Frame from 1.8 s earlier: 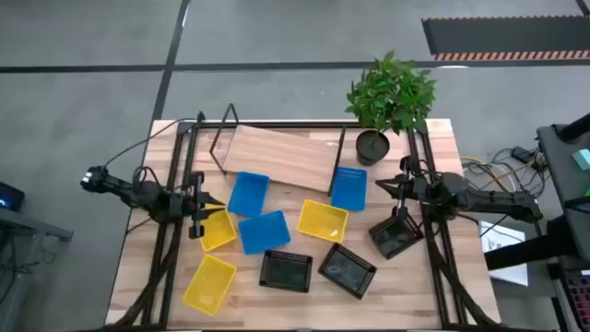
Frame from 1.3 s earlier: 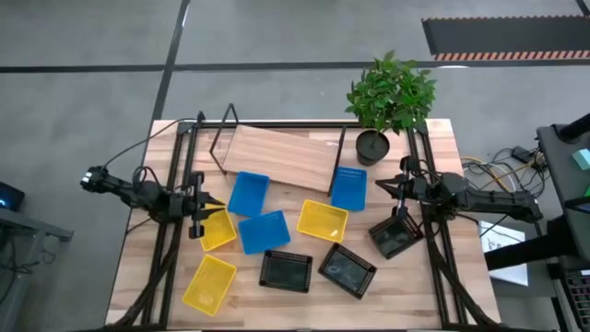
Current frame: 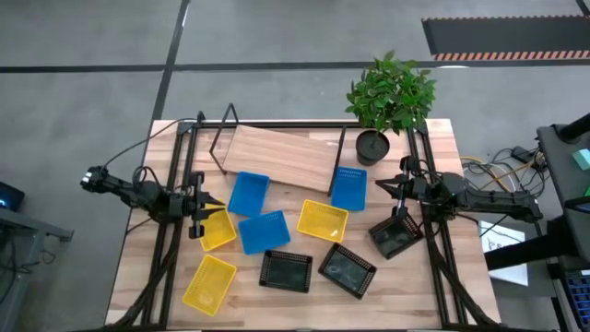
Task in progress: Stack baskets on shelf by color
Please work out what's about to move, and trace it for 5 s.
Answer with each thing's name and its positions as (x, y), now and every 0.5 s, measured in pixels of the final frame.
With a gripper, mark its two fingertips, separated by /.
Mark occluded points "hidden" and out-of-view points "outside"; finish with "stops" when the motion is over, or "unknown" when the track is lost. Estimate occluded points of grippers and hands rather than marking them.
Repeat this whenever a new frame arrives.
robot's left gripper: (226, 207)/(226, 209) (226, 207)/(226, 209) (226, 207)/(226, 209) (226, 207)/(226, 209) (226, 207)/(226, 209) (223, 204)/(222, 206) (219, 202)/(218, 204) (204, 204)/(204, 206) (202, 202)/(202, 204) stops
robot's right gripper: (370, 185)/(370, 185) (370, 185)/(370, 185) (370, 185)/(370, 185) (370, 185)/(371, 185) (370, 186)/(370, 186) (372, 183)/(372, 183) (373, 182)/(373, 182) (375, 194)/(375, 194) (354, 212)/(354, 212) (314, 228)/(314, 228) (303, 225)/(303, 225)

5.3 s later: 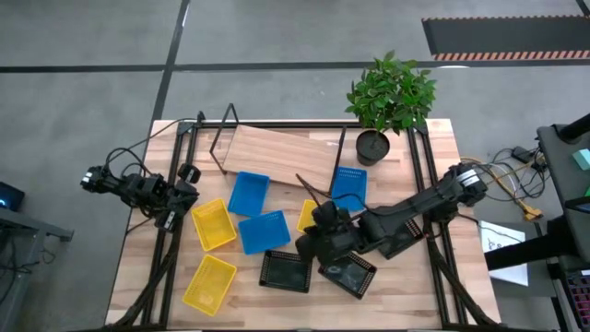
yellow basket: (323, 220) (323, 220) (323, 220) (323, 220) (323, 220) (323, 219) (323, 216) (320, 218) (306, 216) (282, 193) (269, 171)
robot's right gripper: (304, 231)/(304, 231) (295, 228)/(303, 225) (294, 221)/(305, 217) (295, 216)/(306, 213) (296, 214)/(307, 211) (294, 217)/(303, 214) (298, 218)/(299, 218) (298, 227)/(299, 227) (295, 239)/(295, 239) (272, 220)/(272, 220) (262, 184)/(262, 184)

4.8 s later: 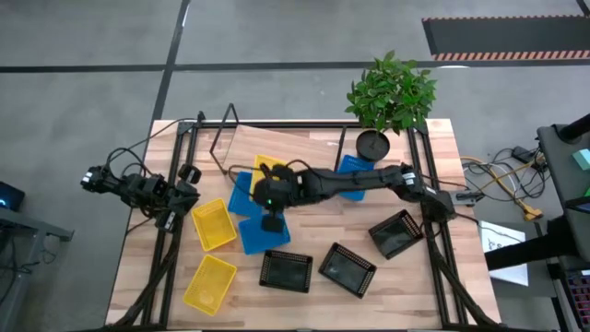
yellow basket: (268, 179) (270, 159) (271, 151) (271, 151) (271, 151) (270, 151) (269, 151) (261, 151) (256, 150) (249, 148) (247, 147)
robot's right gripper: (263, 197)/(263, 197) (263, 173)/(263, 173) (265, 166)/(265, 166) (264, 166)/(264, 165) (263, 165)/(265, 159) (290, 151)/(290, 151) (292, 152)/(292, 152) (277, 150)/(277, 150) (272, 150)/(272, 150) (265, 148)/(265, 148) (264, 151)/(264, 151)

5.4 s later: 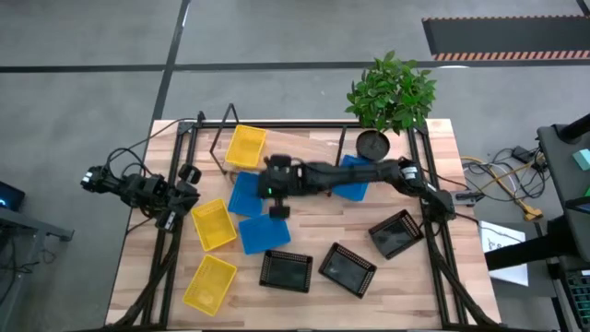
robot's left gripper: (203, 198)/(202, 200) (207, 200)/(206, 202) (217, 203)/(216, 204) (237, 204)/(236, 206) (268, 227)/(268, 228) (242, 221)/(242, 223) (242, 207)/(240, 216) (242, 208)/(240, 217) (242, 209)/(240, 217) (242, 212)/(241, 214) (244, 212)/(244, 212)
robot's right gripper: (268, 188)/(268, 188) (285, 220)/(285, 220) (306, 213)/(306, 213) (323, 208)/(323, 208) (338, 206)/(338, 206) stops

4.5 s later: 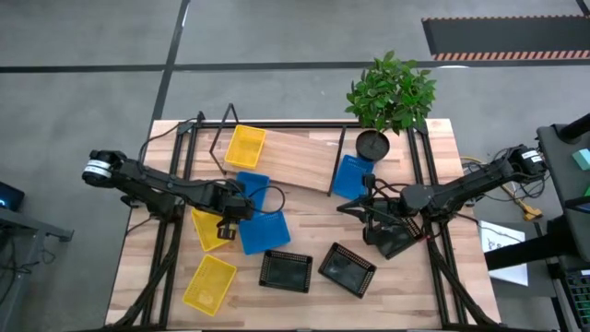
blue basket: (249, 194) (251, 196) (270, 190) (279, 165) (281, 157) (284, 154) stops
robot's left gripper: (242, 212)/(241, 214) (244, 212)/(244, 212) (259, 204)/(259, 204) (275, 180)/(275, 180) (275, 172)/(275, 172) (277, 169)/(277, 169) (277, 169)/(277, 169) (277, 167)/(277, 167) (278, 166)/(277, 168) (279, 175)/(278, 178) (281, 210)/(281, 214)

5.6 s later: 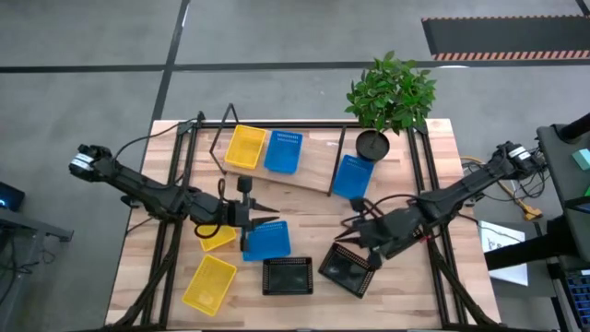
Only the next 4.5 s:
blue basket: (265, 241) (265, 241) (265, 241) (265, 241) (265, 239) (265, 234) (266, 227) stops
black basket: (288, 276) (288, 276) (288, 276) (288, 276) (288, 275) (288, 273) (290, 267) (293, 229) (297, 185) (311, 153)
robot's left gripper: (279, 211)/(279, 215) (277, 210)/(277, 213) (274, 207)/(274, 210) (274, 207)/(274, 211) (274, 207)/(274, 211) (274, 207)/(274, 211) (274, 207)/(274, 210) (266, 198)/(267, 202) (262, 197)/(262, 201) (247, 190)/(247, 194)
robot's right gripper: (334, 240)/(334, 240) (320, 258)/(318, 254) (315, 273)/(310, 266) (316, 276)/(310, 270) (313, 277)/(307, 271) (311, 281)/(308, 277) (308, 279)/(308, 279) (300, 251)/(300, 251) (297, 204)/(297, 204) (304, 172)/(304, 172)

